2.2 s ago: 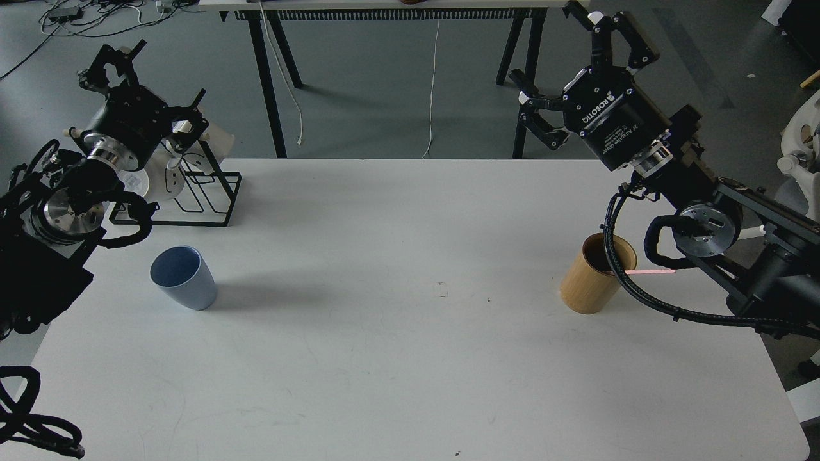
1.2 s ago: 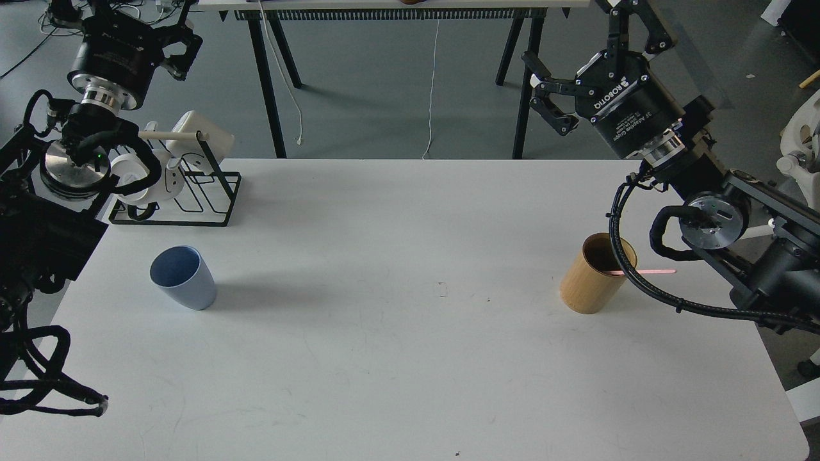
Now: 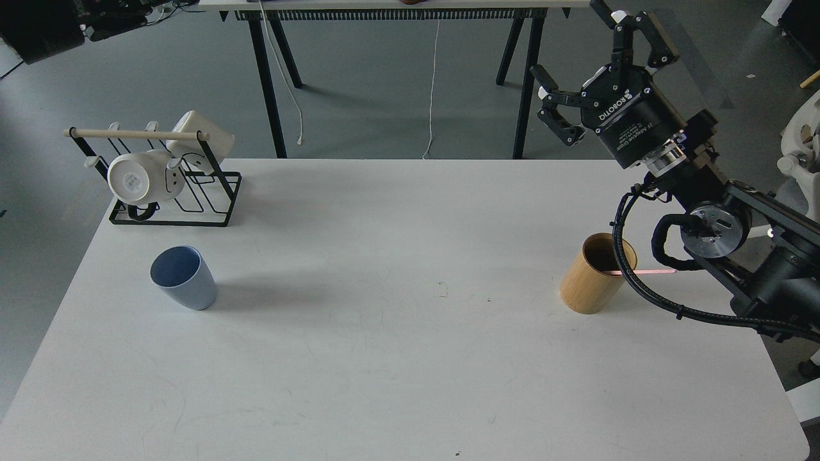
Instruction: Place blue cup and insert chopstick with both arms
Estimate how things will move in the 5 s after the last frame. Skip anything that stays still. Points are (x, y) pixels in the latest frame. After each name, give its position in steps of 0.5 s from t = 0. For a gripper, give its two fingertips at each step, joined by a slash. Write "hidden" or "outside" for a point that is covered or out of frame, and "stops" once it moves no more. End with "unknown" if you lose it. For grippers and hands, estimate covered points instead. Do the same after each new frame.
blue cup: (184, 278) (184, 278) (184, 278) (184, 278) (184, 278) (184, 278) (184, 278) (184, 276) (199, 262) (273, 245) (383, 263)
robot's left gripper: outside (216, 86)/(179, 89) (143, 219)/(99, 186) (167, 248)/(128, 220) (167, 260)/(132, 237) (171, 266)/(142, 247) (173, 264)/(151, 250) (164, 261)/(157, 256) (169, 249)/(168, 248) (244, 204)/(243, 204) (385, 248)/(385, 247)
robot's right gripper: (591, 2)/(535, 63) (593, 7)/(538, 67) (592, 22)/(538, 79) (591, 35)/(538, 91) (591, 42)/(539, 97) (591, 47)/(540, 101) (592, 58)/(542, 111) (592, 63)/(542, 116) (592, 65)/(542, 117) (598, 65)/(548, 117) (621, 61)/(572, 111)

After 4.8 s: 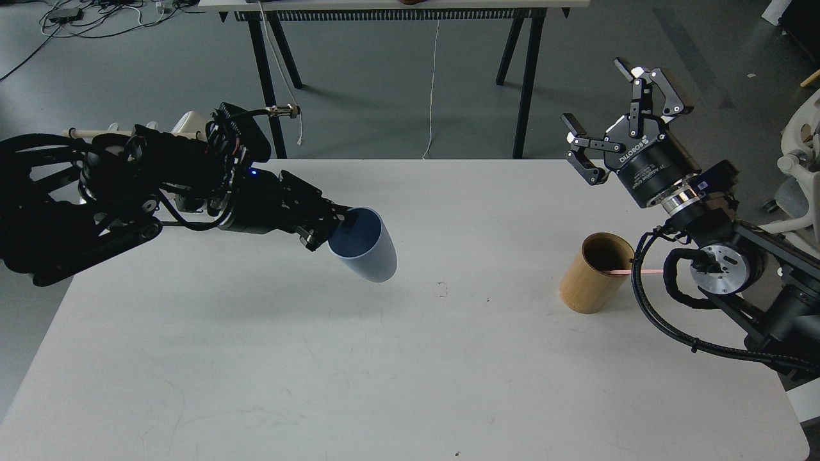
blue cup: (363, 245) (429, 305) (438, 299) (449, 299) (454, 304) stops
robot's left gripper: (351, 216)/(350, 215) (422, 277)/(422, 276) (429, 277)/(428, 275) (445, 272)/(444, 269) (449, 278)/(445, 270) (456, 229)/(423, 212) (372, 52)/(373, 95) outside/(290, 27) (266, 10)/(303, 65) (266, 15)/(302, 69) (267, 23)/(302, 76)
robot's right gripper: (615, 61)/(566, 112) (628, 65)/(579, 114) (627, 71)/(579, 120) (627, 78)/(579, 127) (627, 78)/(579, 126) (647, 34)/(587, 86) outside/(620, 59) (816, 28)/outside (749, 228)/(790, 221) (675, 271)/(708, 264) (647, 266)/(674, 261)

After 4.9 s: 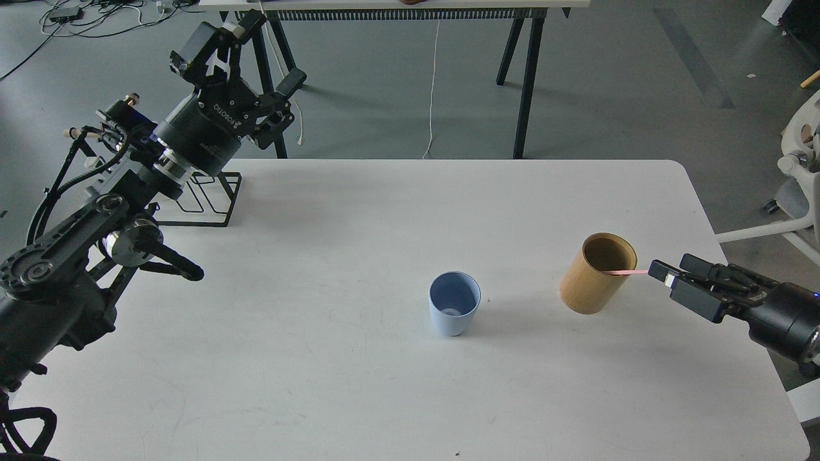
pink chopstick: (627, 273) (627, 273) (627, 273) (627, 273) (633, 270) (635, 269) (639, 263) (653, 245) (671, 229) (676, 190) (537, 201)
robot's left gripper: (267, 22)/(303, 76) (265, 32)/(300, 84) (265, 37)/(299, 88) (264, 39)/(298, 90) (267, 45)/(299, 96) (266, 48)/(297, 99) (268, 51)/(299, 101) (270, 55)/(302, 105) (273, 56)/(304, 106) (273, 57)/(304, 107) (272, 73)/(302, 121)
robot's right gripper: (654, 266)/(680, 260) (630, 269)/(655, 264) (631, 270)/(649, 267) (636, 268)/(647, 266) (642, 260)/(649, 259) (648, 250)/(652, 250) (653, 239)/(654, 239) (675, 217)/(675, 217) (702, 200)/(702, 200) (735, 158)/(735, 158) (527, 163)/(527, 163)

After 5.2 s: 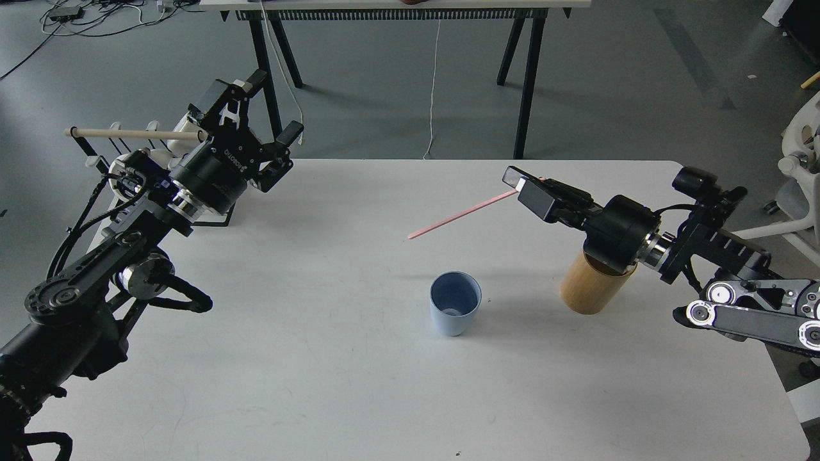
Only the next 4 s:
pink chopstick: (475, 209) (509, 202) (526, 235) (502, 263) (500, 270) (483, 295) stops
robot's left gripper: (271, 81)/(301, 128) (273, 86)/(303, 133) (276, 89)/(305, 136) (280, 91)/(309, 138) (279, 92)/(308, 138) (278, 92)/(307, 139) (277, 87)/(306, 134) (255, 56)/(286, 105) (254, 58)/(285, 106)
robot's right gripper: (505, 173)/(506, 173) (541, 158)/(541, 158) (553, 195)/(553, 195) (520, 229)/(521, 228) (519, 233)/(522, 232) (510, 235)/(524, 228) (513, 130)/(532, 148) (535, 45)/(516, 102) (543, 55)/(501, 113)

